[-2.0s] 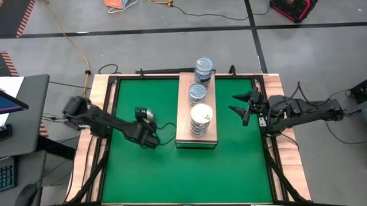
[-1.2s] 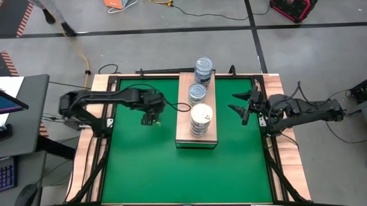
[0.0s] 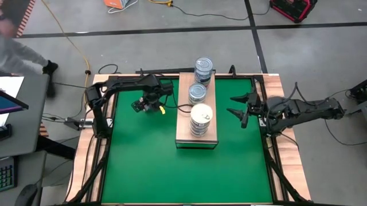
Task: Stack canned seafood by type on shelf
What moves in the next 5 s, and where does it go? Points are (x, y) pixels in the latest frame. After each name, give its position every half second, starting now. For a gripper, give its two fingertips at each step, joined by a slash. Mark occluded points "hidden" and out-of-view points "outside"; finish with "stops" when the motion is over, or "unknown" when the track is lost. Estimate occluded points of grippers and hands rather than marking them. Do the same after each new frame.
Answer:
flat seafood can with pull-tab lid: (150, 105) (150, 105) (158, 111) (171, 115) (188, 112) (199, 111) (200, 113) (201, 114) (201, 111) stops
robot's left gripper: (148, 102)/(140, 108) (143, 103)/(139, 108) (144, 117)/(144, 123) (165, 106)/(162, 110) (187, 108)/(185, 112) (195, 102)/(194, 105) (195, 108)/(194, 110) (196, 109)/(195, 111) (197, 107)/(195, 112) (199, 102)/(196, 109) (200, 100)/(196, 108)

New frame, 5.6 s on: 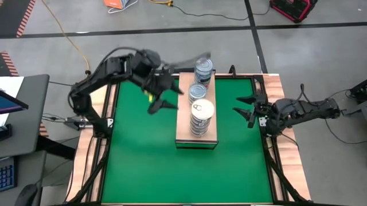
robot's left gripper: (183, 94)/(178, 107) (164, 115)/(160, 125) (161, 117)/(159, 126) (156, 118)/(155, 127) (149, 115)/(149, 123) (148, 114)/(148, 122) (148, 114)/(149, 122) (146, 120)/(146, 128) (142, 123)/(143, 131) stops
robot's right gripper: (232, 109)/(235, 99) (241, 103)/(243, 94) (236, 102)/(240, 94) (233, 104)/(237, 97) (234, 109)/(237, 101) (236, 115)/(237, 106) (233, 118)/(235, 108) (231, 120)/(233, 110) stops

